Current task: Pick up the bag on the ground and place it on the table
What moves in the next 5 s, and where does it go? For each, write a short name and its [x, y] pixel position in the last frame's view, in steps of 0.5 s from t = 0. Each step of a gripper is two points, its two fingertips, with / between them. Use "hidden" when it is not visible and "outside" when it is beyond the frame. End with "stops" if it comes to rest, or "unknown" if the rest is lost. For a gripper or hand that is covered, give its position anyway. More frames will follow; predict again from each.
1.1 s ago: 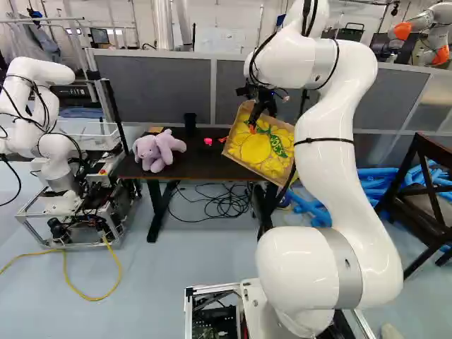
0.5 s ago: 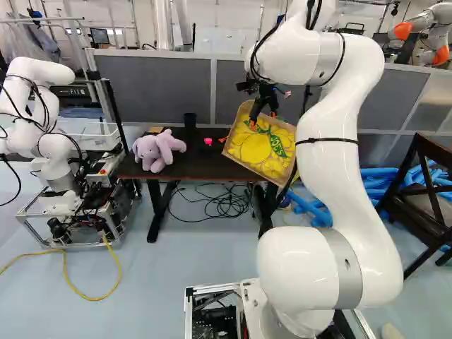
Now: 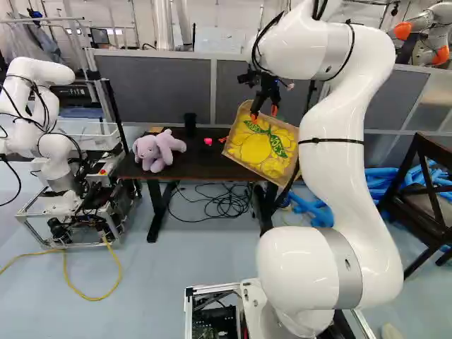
robot's right gripper: [255, 125]/[272, 117] [257, 118]/[274, 110] [258, 113]/[276, 105] [259, 111]/[277, 103] [259, 111]/[277, 103] [259, 111]/[277, 103] [259, 111]/[277, 103] [259, 111]/[277, 103] [258, 112]/[277, 103] [256, 114]/[275, 105] [252, 118]/[273, 108]

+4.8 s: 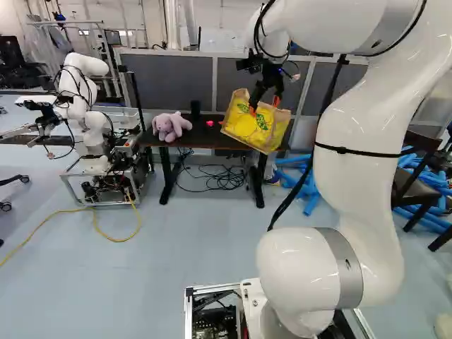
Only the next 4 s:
robot's right gripper: [254, 116]/[274, 107] [250, 121]/[271, 111] [244, 126]/[267, 116] [239, 132]/[263, 123] [235, 138]/[262, 131] [234, 143]/[262, 138] [233, 147]/[262, 144] [233, 150]/[264, 148] [234, 152]/[264, 151]

